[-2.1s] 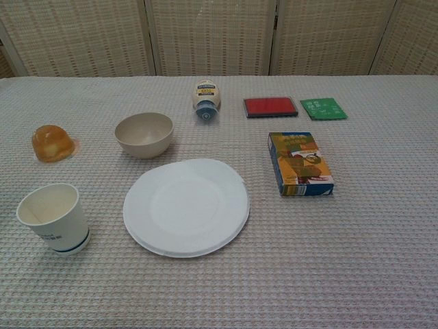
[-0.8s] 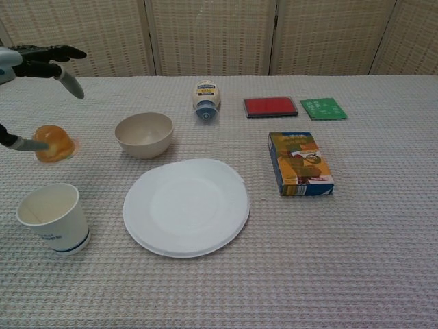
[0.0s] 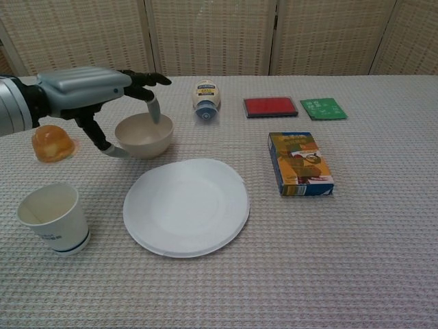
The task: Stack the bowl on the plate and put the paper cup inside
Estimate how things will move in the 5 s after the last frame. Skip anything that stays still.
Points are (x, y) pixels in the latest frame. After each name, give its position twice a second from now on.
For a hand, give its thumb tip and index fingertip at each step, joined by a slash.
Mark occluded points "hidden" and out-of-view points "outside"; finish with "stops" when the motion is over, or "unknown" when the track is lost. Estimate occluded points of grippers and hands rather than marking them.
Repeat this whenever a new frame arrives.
beige bowl: (144, 135) (144, 135) (144, 135) (149, 129) (159, 117) (164, 122) (177, 160) (181, 175) (181, 187) (184, 190) (184, 189)
five-fingered robot hand: (129, 155)/(157, 122) (138, 154)/(156, 131) (145, 154)/(155, 138) (147, 151)/(148, 139) (146, 143)/(145, 133) (147, 155)/(144, 144) (157, 193)/(154, 184) (159, 207)/(157, 199) (158, 216)/(157, 208) (160, 219)/(164, 209) (150, 210)/(174, 189)

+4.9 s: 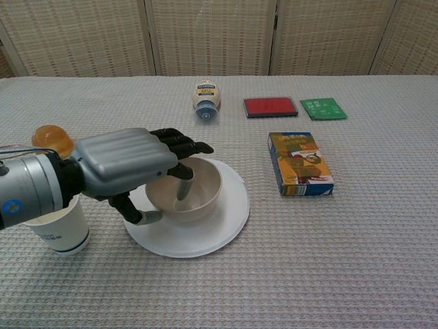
white paper cup: (55, 219) (55, 219) (55, 219) (55, 217) (54, 218) (53, 218) (52, 215) (70, 195) (118, 156) (167, 164) (180, 172)
five-fingered robot hand: (161, 215)/(180, 199) (106, 191)/(150, 151) (52, 230)/(125, 169) (42, 225)/(114, 178) (30, 230)/(94, 192) (30, 232)/(81, 201) (31, 228)/(77, 198) (51, 203)/(96, 176) (100, 163)/(141, 137) (152, 170)/(190, 145) (168, 177)/(203, 155)

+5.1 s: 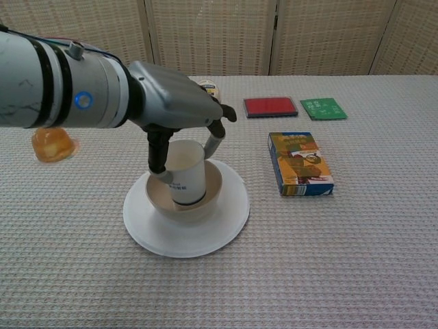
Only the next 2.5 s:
five-fingered robot hand: (172, 179)/(205, 157) (171, 189)/(205, 169) (179, 197)/(229, 165) (168, 188)/(235, 142) (75, 144)/(140, 71) outside

